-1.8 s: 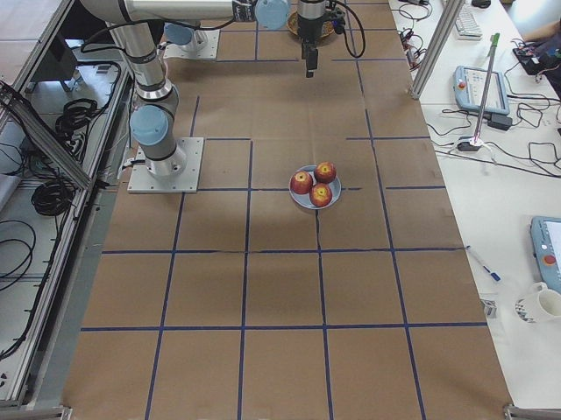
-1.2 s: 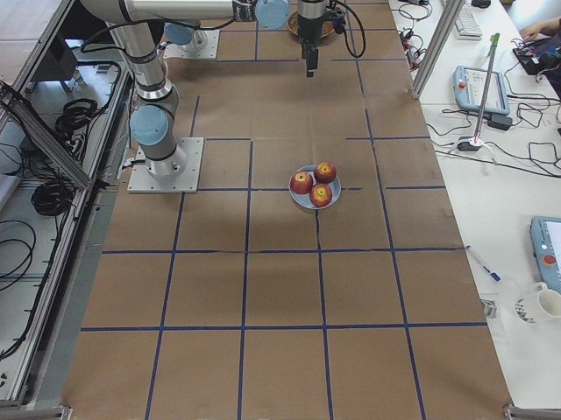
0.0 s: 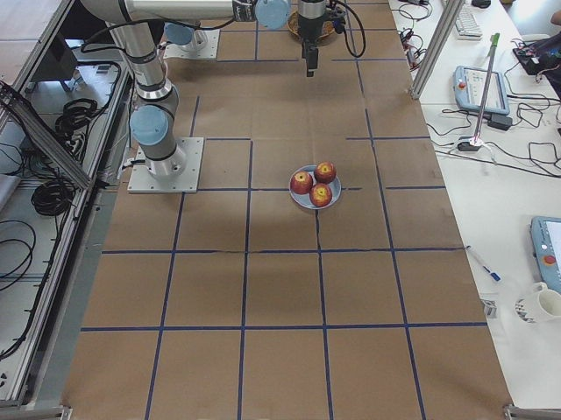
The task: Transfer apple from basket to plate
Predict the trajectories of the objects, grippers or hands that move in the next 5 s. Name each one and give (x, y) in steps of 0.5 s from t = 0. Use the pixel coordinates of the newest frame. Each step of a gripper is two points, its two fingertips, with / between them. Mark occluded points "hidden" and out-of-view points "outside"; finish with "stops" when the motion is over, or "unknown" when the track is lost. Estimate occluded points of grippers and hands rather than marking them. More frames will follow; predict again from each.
robot's left gripper: outside outside/(292, 3) outside/(298, 4) (306, 1)/(305, 11) (312, 7)/(310, 18) (311, 13)/(310, 23) (310, 18)/(310, 28) (310, 22)/(309, 31) (314, 20)/(314, 26) (315, 30)/(315, 37) (314, 48)/(315, 56)

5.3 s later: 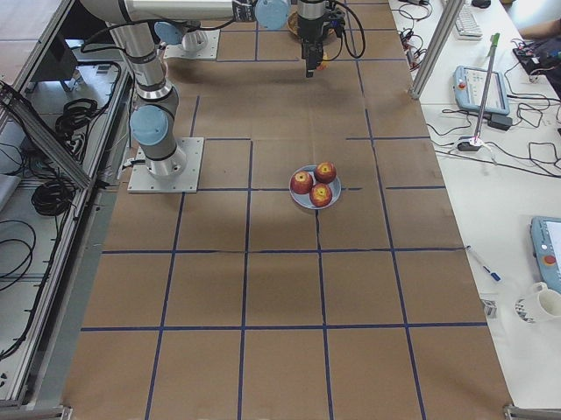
red-yellow apple: (320, 60) (316, 74) (313, 84) (311, 87) (309, 89) stops
robot's left gripper: (316, 58)/(318, 66) (314, 72)/(316, 80) (310, 80)/(312, 89) (307, 84)/(309, 93) (306, 85)/(308, 94) (309, 73)/(313, 87) (311, 40)/(314, 53) (307, 10)/(309, 22) outside/(311, 7) stops
robot's right gripper: (305, 60)/(309, 77) (305, 60)/(309, 77) (304, 61)/(308, 79) (302, 65)/(305, 82) (301, 66)/(305, 83) (301, 66)/(305, 83) (302, 66)/(306, 83) (305, 63)/(308, 80) (309, 58)/(311, 73) (310, 66)/(312, 80) (312, 78)/(313, 92)

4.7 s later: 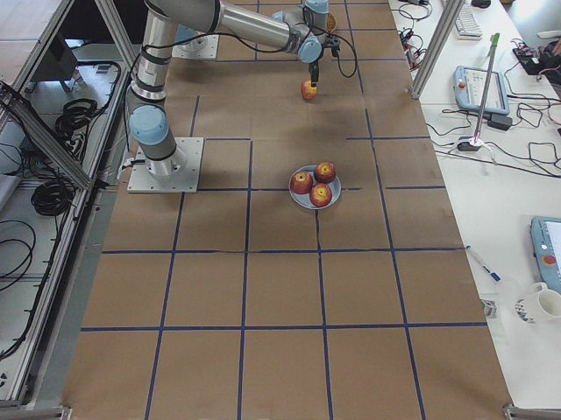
red-yellow apple: (309, 90) (309, 90) (309, 90) (316, 85) (322, 97) (319, 132) (317, 159) (319, 165) (322, 171) (321, 172) (317, 172)
robot's right gripper: (311, 72)/(313, 86) (310, 80)/(312, 94) (306, 84)/(307, 96) (313, 83)/(314, 92) (322, 91)/(324, 100) (316, 132)/(320, 144) (311, 163)/(316, 176) (314, 165)/(318, 178) (319, 169)/(324, 181) (318, 167)/(324, 182) (313, 159)/(320, 179)

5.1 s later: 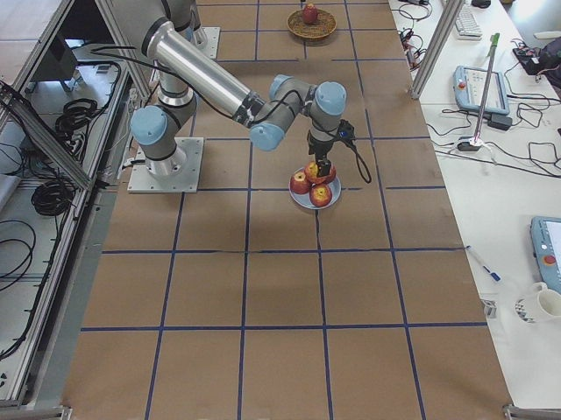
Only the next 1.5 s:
robot's right gripper: (312, 154)/(319, 175) (302, 119)/(309, 140) (290, 77)/(293, 96) (286, 64)/(289, 82)

